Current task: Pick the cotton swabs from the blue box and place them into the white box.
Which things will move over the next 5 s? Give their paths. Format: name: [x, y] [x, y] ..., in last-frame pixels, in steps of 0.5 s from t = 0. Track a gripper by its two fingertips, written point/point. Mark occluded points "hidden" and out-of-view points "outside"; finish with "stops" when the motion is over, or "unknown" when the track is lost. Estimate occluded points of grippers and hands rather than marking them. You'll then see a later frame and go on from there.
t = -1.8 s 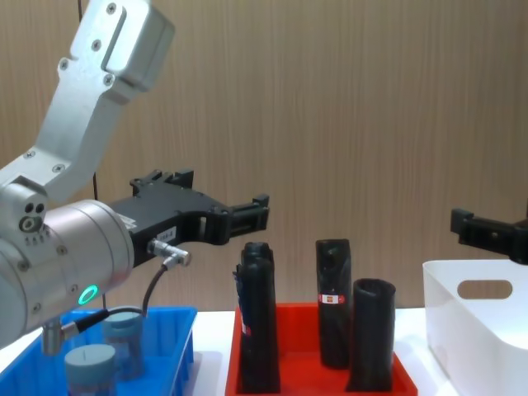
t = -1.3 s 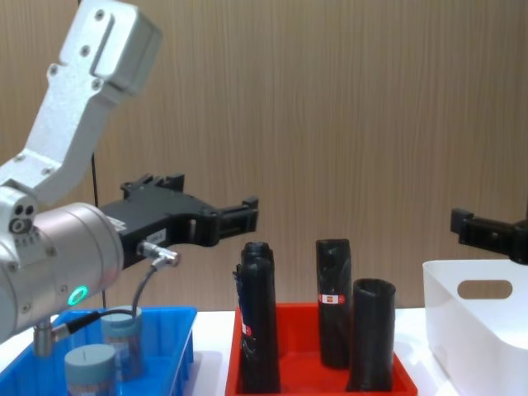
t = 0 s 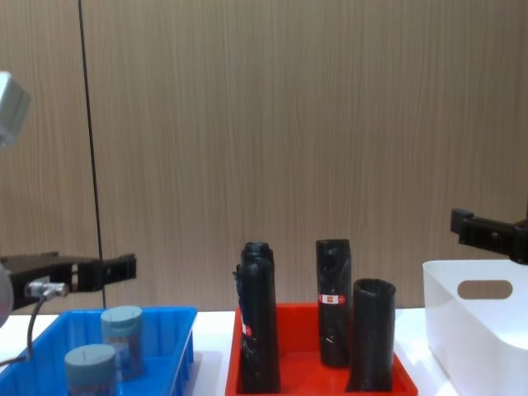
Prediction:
clear jar with blue lid: [91, 383] [91, 383] [91, 383] [91, 383] [91, 383] [94, 382] [90, 359] [106, 316] [144, 272] [188, 252] [232, 242]
left gripper: [52, 261]/[130, 266] [53, 291]/[124, 297] [54, 321]/[118, 327] [62, 340]/[122, 347] [76, 351]/[128, 359] [92, 361]/[121, 368] [88, 339]/[118, 346] [100, 297]/[132, 305] [134, 254]/[167, 260] [176, 232]/[208, 237] [219, 220]/[249, 224]

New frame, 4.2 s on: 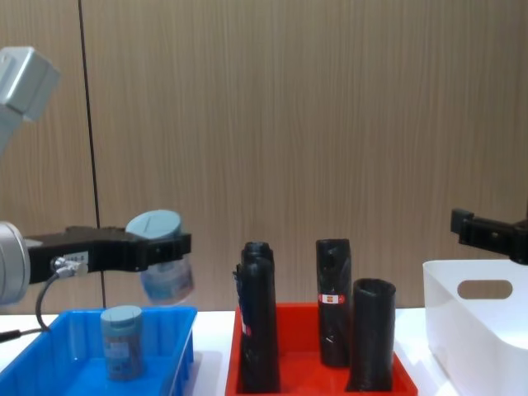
clear jar with blue lid: [162, 257] [206, 248] [250, 238] [261, 243] [271, 247] [280, 250] stops
left gripper: [150, 239]/[183, 244] [193, 227]/[224, 232] [237, 215]/[266, 219] [245, 218]/[273, 222] [254, 221]/[280, 225] [261, 224]/[285, 228] stops
right gripper: [459, 222]/[526, 209] [459, 222]/[526, 209] [459, 222]/[526, 209] [457, 223]/[526, 210] [455, 224]/[526, 210] [449, 227]/[522, 214] [426, 242]/[491, 227] [392, 264]/[446, 240] [347, 277]/[395, 247] [305, 287]/[349, 252] [279, 288]/[328, 253]

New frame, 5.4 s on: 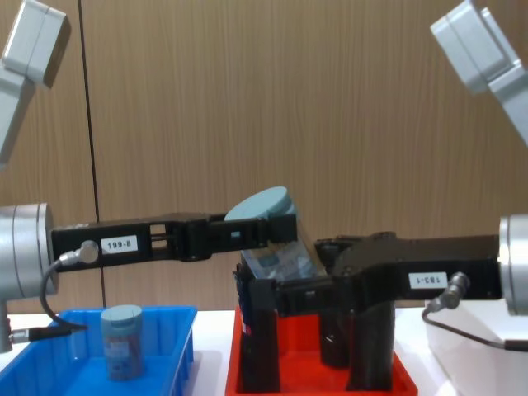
clear jar with blue lid: [279, 250] [278, 249] [277, 247] [292, 243] [370, 230] [439, 232] [504, 238] [523, 299] [526, 359] stops
left gripper: [260, 224]/[285, 228] [259, 223]/[285, 228] [255, 222]/[286, 229] [252, 221]/[287, 230] [252, 221]/[287, 230] [252, 221]/[287, 230] [252, 221]/[287, 230] [252, 221]/[287, 230] [253, 223]/[288, 232] [251, 232]/[298, 247] [243, 233]/[300, 253]
right gripper: [262, 295]/[325, 253] [258, 294]/[322, 256] [260, 289]/[311, 260] [277, 281]/[318, 261] [357, 263]/[392, 246] [423, 261]/[455, 245] [486, 263]/[516, 249] [507, 271]/[526, 257] [513, 279]/[526, 263] [489, 274]/[526, 256] [467, 256]/[526, 239]

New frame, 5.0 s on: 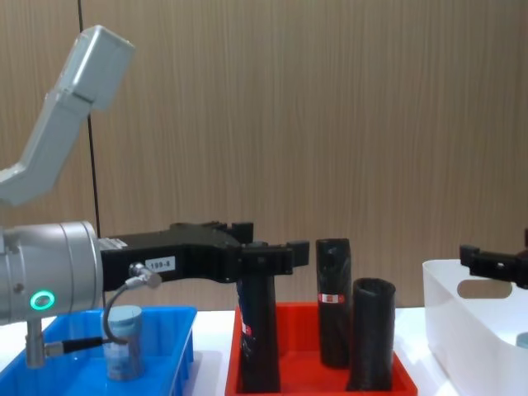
left gripper: [243, 233]/[300, 253] [231, 225]/[295, 248] [214, 208]/[284, 236] [194, 186]/[269, 218] [187, 178]/[264, 211] stops
right gripper: [467, 256]/[526, 239] [459, 226]/[526, 213] [459, 223]/[526, 209] [459, 222]/[526, 209] [459, 222]/[526, 209] [451, 229]/[526, 216] [418, 265]/[487, 248] [385, 291]/[448, 269] [372, 305]/[430, 281] [362, 308]/[409, 288] [353, 311]/[389, 295]

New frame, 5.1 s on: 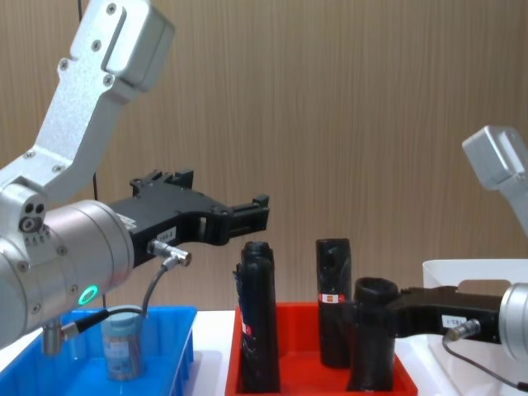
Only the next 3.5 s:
black garbage bag roll: [374, 338] [369, 326] [380, 263] [431, 198] [483, 188] [500, 225] [502, 278] [516, 346]
right gripper: [351, 312]/[384, 296] [349, 288]/[384, 273] [371, 211]/[404, 202] [424, 148]/[457, 139] [472, 141]/[504, 133] [487, 181]/[517, 173] [482, 210]/[517, 201] [475, 211]/[526, 200]

